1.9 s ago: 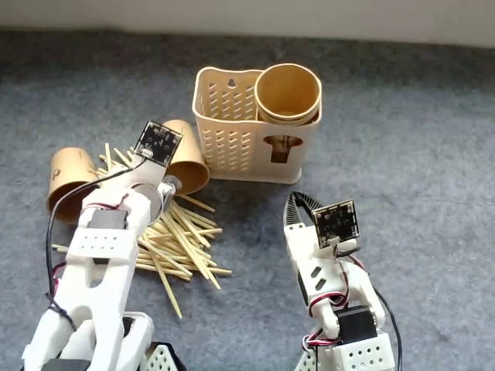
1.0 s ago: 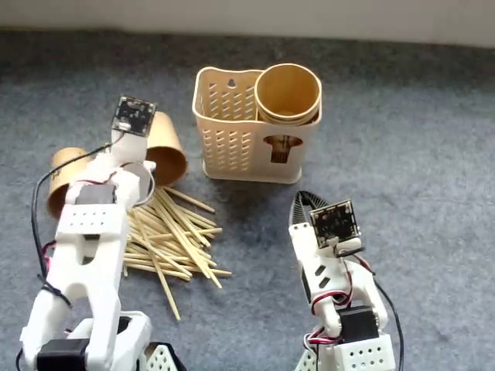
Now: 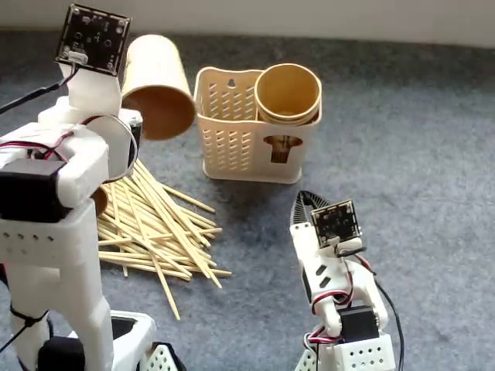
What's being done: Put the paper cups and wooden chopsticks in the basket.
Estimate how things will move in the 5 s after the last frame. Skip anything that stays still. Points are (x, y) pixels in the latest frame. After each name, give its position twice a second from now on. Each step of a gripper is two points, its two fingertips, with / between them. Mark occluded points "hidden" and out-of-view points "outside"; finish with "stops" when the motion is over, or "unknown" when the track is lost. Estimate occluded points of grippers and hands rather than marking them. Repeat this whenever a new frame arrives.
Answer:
brown paper cup: (157, 89) (208, 98) (258, 106) (285, 102) (297, 88) (293, 89) (288, 93) stops
left gripper: (123, 100)/(129, 101) (175, 103)/(182, 105) (228, 106)/(234, 109) (247, 93)/(265, 96) (244, 70)/(281, 73) (229, 60)/(271, 61) (173, 72)/(215, 73) (84, 117)/(121, 120) (51, 158)/(81, 169) (50, 176)/(75, 193) (53, 182)/(70, 193)

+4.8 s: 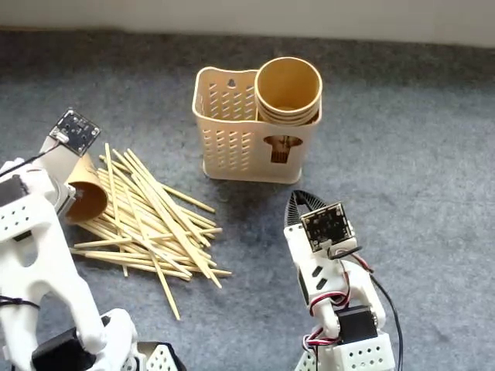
brown paper cup: (80, 186) (77, 186) (75, 185) (95, 166) (121, 142) (147, 118) (201, 105) (263, 108) (283, 101) (283, 105) (279, 100)
left gripper: (52, 179)/(75, 194) (54, 187)/(63, 193) (50, 185)/(56, 188) (68, 166)/(74, 168) (91, 144)/(98, 146) (115, 122)/(121, 124) (167, 110)/(173, 112) (227, 109)/(233, 113) (247, 100)/(253, 104) (248, 95)/(255, 99) (235, 73)/(259, 85)

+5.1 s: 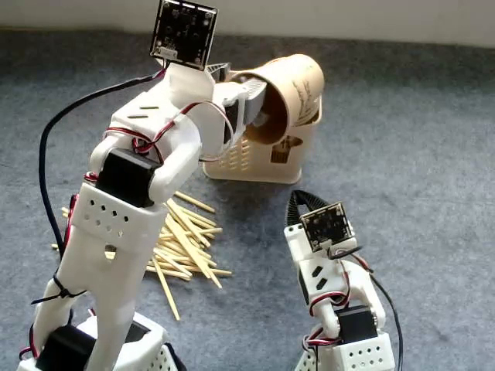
brown paper cup: (278, 98) (282, 95) (285, 92) stops
left gripper: (231, 68)/(261, 82) (235, 71)/(266, 82) (238, 74)/(271, 83) (241, 77)/(277, 83) (244, 90)/(278, 98) (222, 96)/(256, 105) (122, 120)/(151, 121) (95, 167)/(109, 167) (86, 189)/(101, 188) (94, 206)/(113, 205) (117, 222)/(136, 218)

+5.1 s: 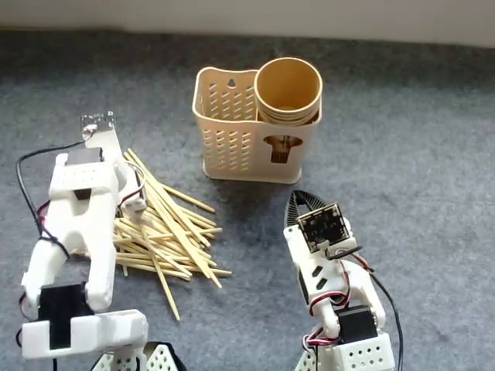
wooden chopstick: (152, 252) (154, 251) (144, 247) (129, 195) (113, 142) (108, 98) (141, 84) (174, 70) (198, 58) (207, 71) (227, 112)
left gripper: (121, 225)/(140, 220) (128, 220)/(142, 217) (135, 206)/(141, 204) (120, 165)/(126, 163) (106, 125)/(112, 122) (100, 89)/(106, 86) (130, 68)/(136, 65) (160, 48)/(167, 44) (183, 34)/(190, 30) (195, 35)/(205, 32) (145, 37)/(175, 32)

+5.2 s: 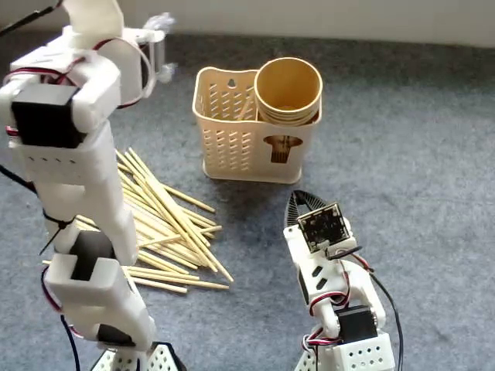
wooden chopstick: (149, 243) (149, 243) (149, 243) (149, 243) (149, 243) (149, 243) (146, 235) (135, 253) (132, 254) (122, 228) (114, 162)
left gripper: (124, 37)/(161, 32) (89, 100)/(113, 102) (108, 176)/(125, 188) (132, 230)/(142, 244) (141, 239)/(149, 253) (149, 236)/(155, 249) (148, 230)/(152, 237) (141, 246)/(144, 253) (133, 249)/(137, 256) (119, 226)/(124, 231) (112, 161)/(118, 163)

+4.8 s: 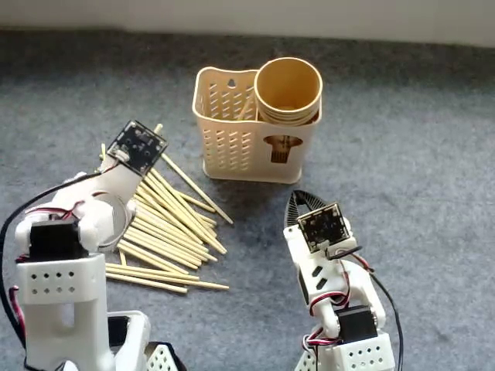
wooden chopstick: (121, 189) (100, 108) (145, 82) (179, 71) (197, 84) (210, 107) (209, 121) stops
left gripper: (119, 184)/(125, 188) (97, 114)/(104, 114) (140, 76)/(149, 76) (173, 56)/(185, 57) (191, 62)/(207, 65) (205, 75)/(227, 79) (139, 114)/(163, 115) (71, 156)/(94, 154) (59, 202)/(79, 201) (61, 229)/(80, 229) (69, 245)/(84, 244)

